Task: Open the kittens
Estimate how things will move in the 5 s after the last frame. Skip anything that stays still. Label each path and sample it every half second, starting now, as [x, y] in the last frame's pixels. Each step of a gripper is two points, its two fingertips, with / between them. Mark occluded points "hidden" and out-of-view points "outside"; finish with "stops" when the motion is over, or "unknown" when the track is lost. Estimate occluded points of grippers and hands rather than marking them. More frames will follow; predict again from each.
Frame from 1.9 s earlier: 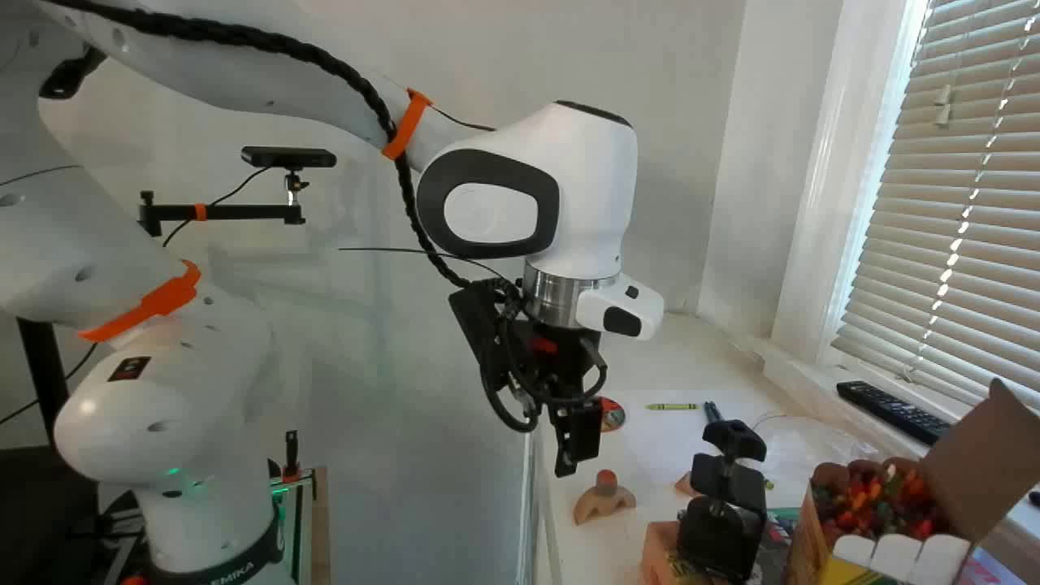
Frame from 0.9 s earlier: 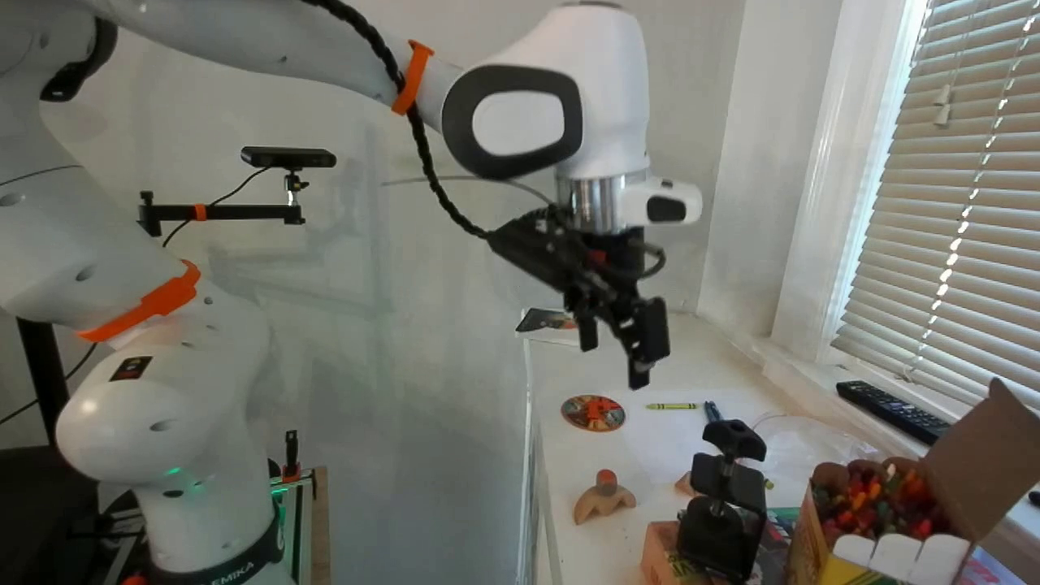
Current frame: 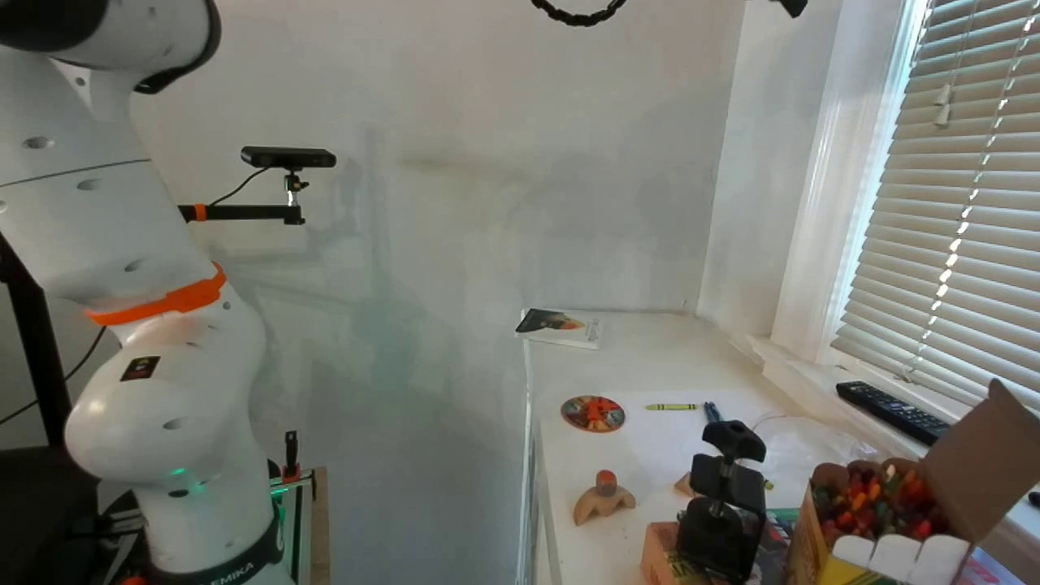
gripper: outside/[809, 8] outside outside outside outside/[891, 21] [977, 16]/[935, 31] [959, 27]/[957, 27] [987, 20]/[933, 38] [989, 25]/[940, 42] [975, 36]/[964, 39] [974, 38]/[973, 38]

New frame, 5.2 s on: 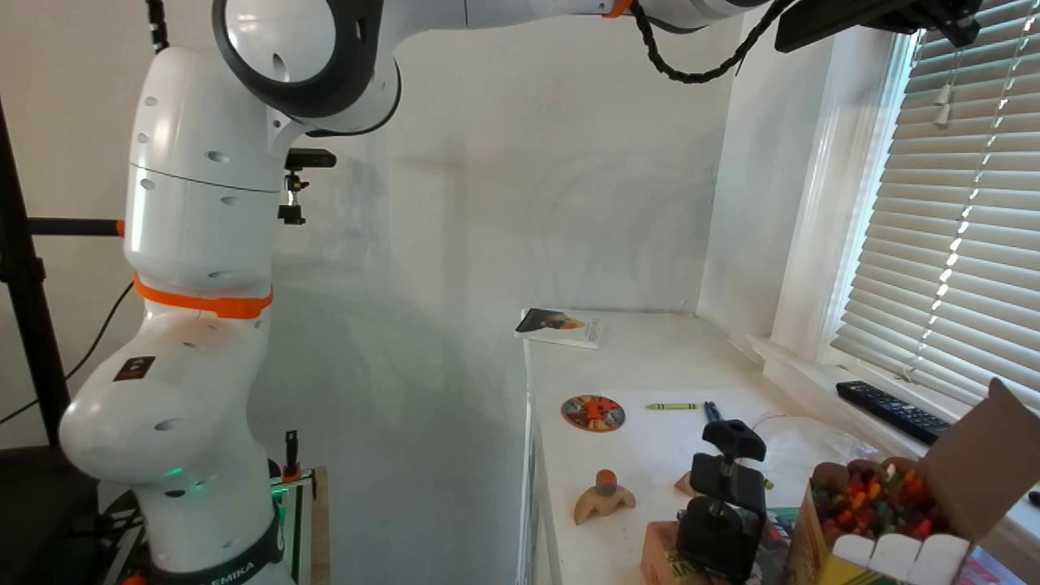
white window blinds: [959, 198] [959, 198] [959, 198] [959, 198] [959, 198] [959, 198] [959, 198] [959, 198] [959, 198] [959, 192] [960, 175]
white pull cord with tassels: [951, 78] [951, 78] [951, 78] [951, 78] [951, 78] [950, 78] [950, 78] [949, 78] [945, 82] [938, 95] [915, 117]
gripper: [973, 38]/[972, 38] [965, 34]/[964, 34] [964, 34]/[964, 35] [964, 35]/[963, 35] [981, 28]/[935, 42] [1004, 25]/[911, 54] [994, 41]/[931, 60] [966, 55]/[959, 57] [960, 61]/[958, 61] [953, 80]/[952, 80] [933, 123]/[931, 123]

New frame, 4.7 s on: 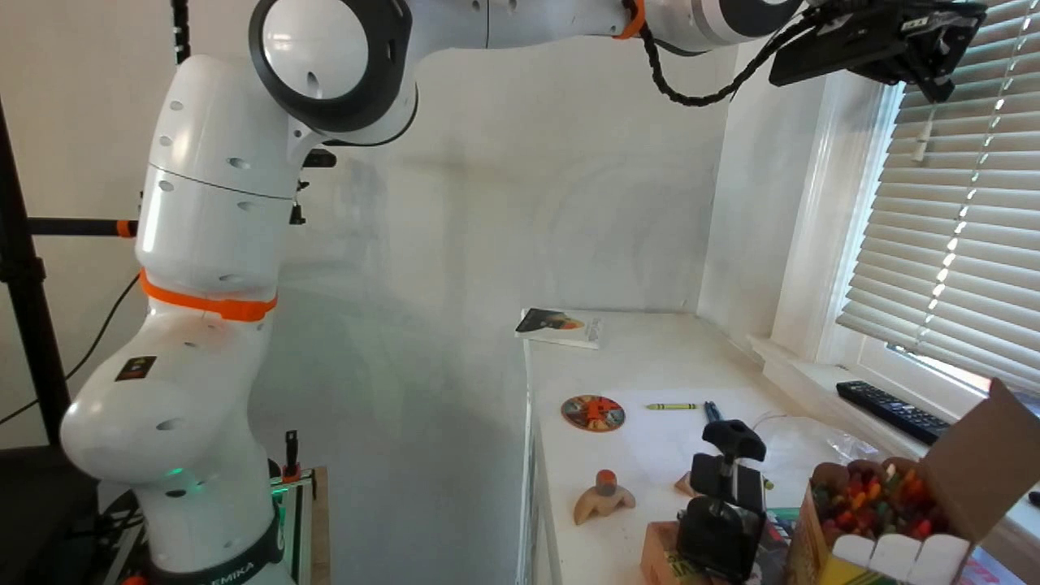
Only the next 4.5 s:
white window blinds: [959, 187] [962, 165] [965, 136] [969, 100] [972, 70] [974, 60] [976, 49] stops
white pull cord with tassels: [934, 102] [899, 130] [870, 157] [851, 185] [842, 205] [862, 208] [882, 211] [895, 213] stops
gripper: [946, 97]/[945, 98] [915, 143]/[913, 143] [854, 193]/[853, 193] [818, 249]/[817, 248] [795, 312]/[794, 312] [778, 349]/[777, 349] [771, 369]/[763, 365] [790, 341]/[753, 327] [772, 257]/[731, 247] [738, 204]/[707, 202]

